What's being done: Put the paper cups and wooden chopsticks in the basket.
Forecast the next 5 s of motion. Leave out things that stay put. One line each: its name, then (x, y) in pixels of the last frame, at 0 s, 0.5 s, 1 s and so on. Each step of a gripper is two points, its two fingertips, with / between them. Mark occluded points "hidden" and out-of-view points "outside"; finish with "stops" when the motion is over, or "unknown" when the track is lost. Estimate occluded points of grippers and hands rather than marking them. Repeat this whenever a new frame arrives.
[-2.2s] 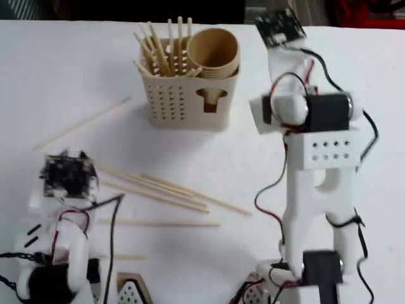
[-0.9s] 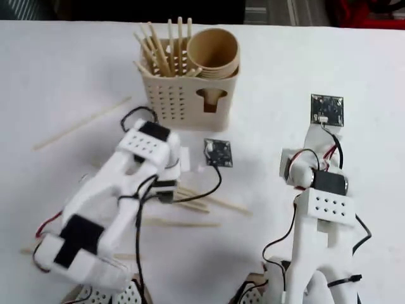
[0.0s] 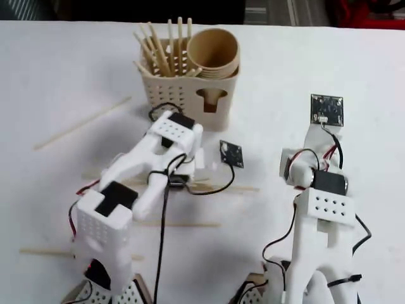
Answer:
wooden chopstick: (200, 186) (202, 179) (200, 166) (191, 132) (181, 79) (168, 37) (168, 32) (172, 45) (173, 54) (173, 58) (173, 58)
wooden chopstick: (149, 182) (147, 182) (143, 176) (135, 168) hidden (162, 195) stops
wooden chopstick: (140, 179) (135, 182) (130, 178) (124, 172) hidden (162, 196) stops
left gripper: (176, 177)/(175, 189) (177, 176)/(177, 185) (172, 166)/(173, 174) (156, 142)/(159, 149) (152, 95)/(156, 100) (157, 45)/(163, 49) (164, 25)/(171, 27) (158, 36)/(167, 39) (120, 54)/(135, 58) (84, 77)/(103, 86) (84, 100)/(101, 114)

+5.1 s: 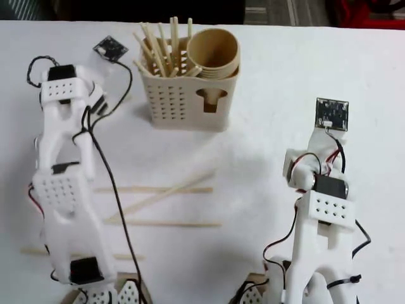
wooden chopstick: (82, 123) (82, 123) (86, 125) (81, 120) hidden hidden hidden (184, 38) (187, 44) (189, 51) (189, 51)
left gripper: (84, 105)/(101, 120) (87, 110)/(103, 123) (96, 112)/(101, 117) (90, 105)/(96, 110) (89, 67)/(94, 71) (122, 53)/(128, 56) (155, 38)/(161, 42) (180, 27)/(189, 32) (154, 40)/(170, 49) (124, 67)/(142, 79) (131, 128)/(145, 146)

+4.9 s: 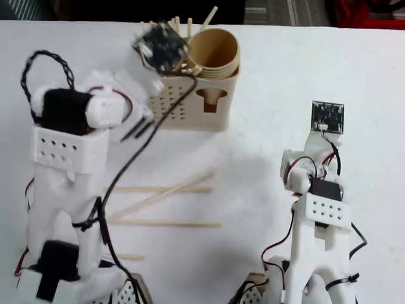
wooden chopstick: (154, 189) (154, 189) (154, 189) (154, 188) (155, 181) (157, 151) (166, 84) (170, 49) hidden (171, 73) (169, 78)
wooden chopstick: (162, 195) (162, 195) (162, 195) (162, 191) (160, 181) (162, 149) (170, 81) (173, 46) hidden (176, 75) (176, 78)
wooden chopstick: (162, 196) (162, 196) (162, 196) (162, 193) (160, 183) (161, 152) (169, 85) (172, 50) hidden hidden hidden
left gripper: (127, 119)/(140, 136) (149, 166)/(161, 187) (155, 180)/(164, 202) (163, 176)/(169, 194) (167, 174)/(171, 182) (166, 144)/(171, 151) (167, 78)/(173, 84) (175, 30)/(183, 34) (177, 29)/(184, 33) (168, 45)/(184, 55) (125, 85)/(142, 98)

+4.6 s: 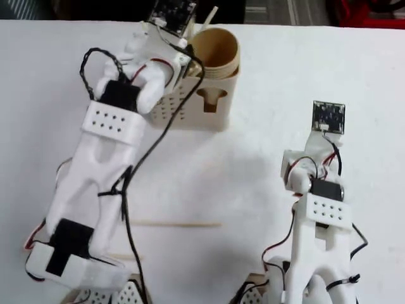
wooden chopstick: (171, 73) (168, 79) (167, 82) stops
wooden chopstick: (82, 254) (82, 254) (82, 254) (82, 254) (82, 254) (82, 254) (82, 254) (82, 254) (81, 249) (98, 234) (117, 228)
left gripper: (166, 49)/(184, 60) (115, 93)/(131, 107) (85, 132)/(100, 149) (87, 162)/(99, 181) (89, 192)/(98, 212) (112, 229)/(117, 252) (132, 236)/(134, 262) (138, 232)/(141, 255) (141, 233)/(143, 244) (160, 223)/(162, 231) (178, 219)/(180, 231)
right gripper: (302, 168)/(310, 170) (296, 168)/(304, 169) (287, 170)/(295, 170) (272, 175)/(280, 174) (258, 180)/(266, 177) (259, 179)/(266, 176) (259, 179)/(266, 176) (259, 179)/(266, 176) (259, 179)/(266, 176) (261, 178)/(268, 176) (268, 176)/(276, 174)

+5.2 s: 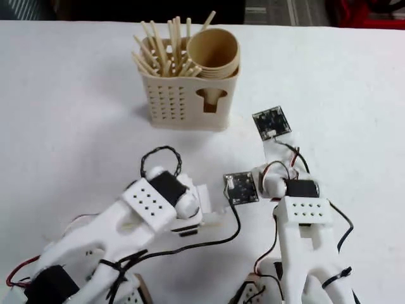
wooden chopstick: (159, 223) (161, 225) (161, 225) (161, 225) (160, 219) (159, 213) stops
wooden chopstick: (123, 227) (133, 237) (137, 237) (140, 236) (143, 229) (147, 234) (151, 256) (151, 256) (153, 257) stops
left gripper: (182, 218)/(185, 232) (165, 209)/(171, 228) (161, 215)/(166, 236) (156, 222)/(161, 243) (157, 216)/(161, 231) (157, 208)/(160, 217) (154, 203)/(159, 218) (157, 223)/(161, 243) (163, 239)/(165, 260) (166, 241)/(167, 261) (172, 251)/(172, 264)

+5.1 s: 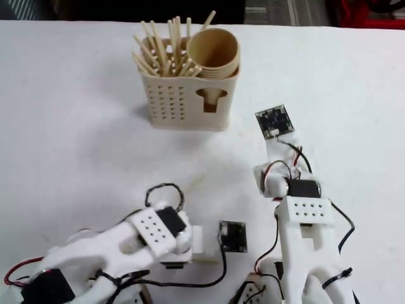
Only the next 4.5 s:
wooden chopstick: (155, 257) (151, 244) (151, 174) (152, 104) (161, 59) (171, 47) (172, 57) (173, 63) stops
left gripper: (173, 253)/(173, 265) (169, 241)/(170, 248) (163, 168)/(166, 174) (157, 96)/(162, 100) (163, 46)/(169, 50) (170, 30)/(179, 34) (154, 75)/(168, 85) (150, 130)/(167, 146) (164, 172)/(179, 190) (173, 184)/(187, 201)
right gripper: (275, 174)/(283, 172) (275, 174)/(283, 172) (275, 174)/(283, 172) (275, 174)/(283, 172) (275, 174)/(283, 172) (275, 174)/(283, 172) (275, 174)/(283, 172) (283, 172)/(292, 171) (288, 171)/(297, 170) (289, 171)/(297, 170)

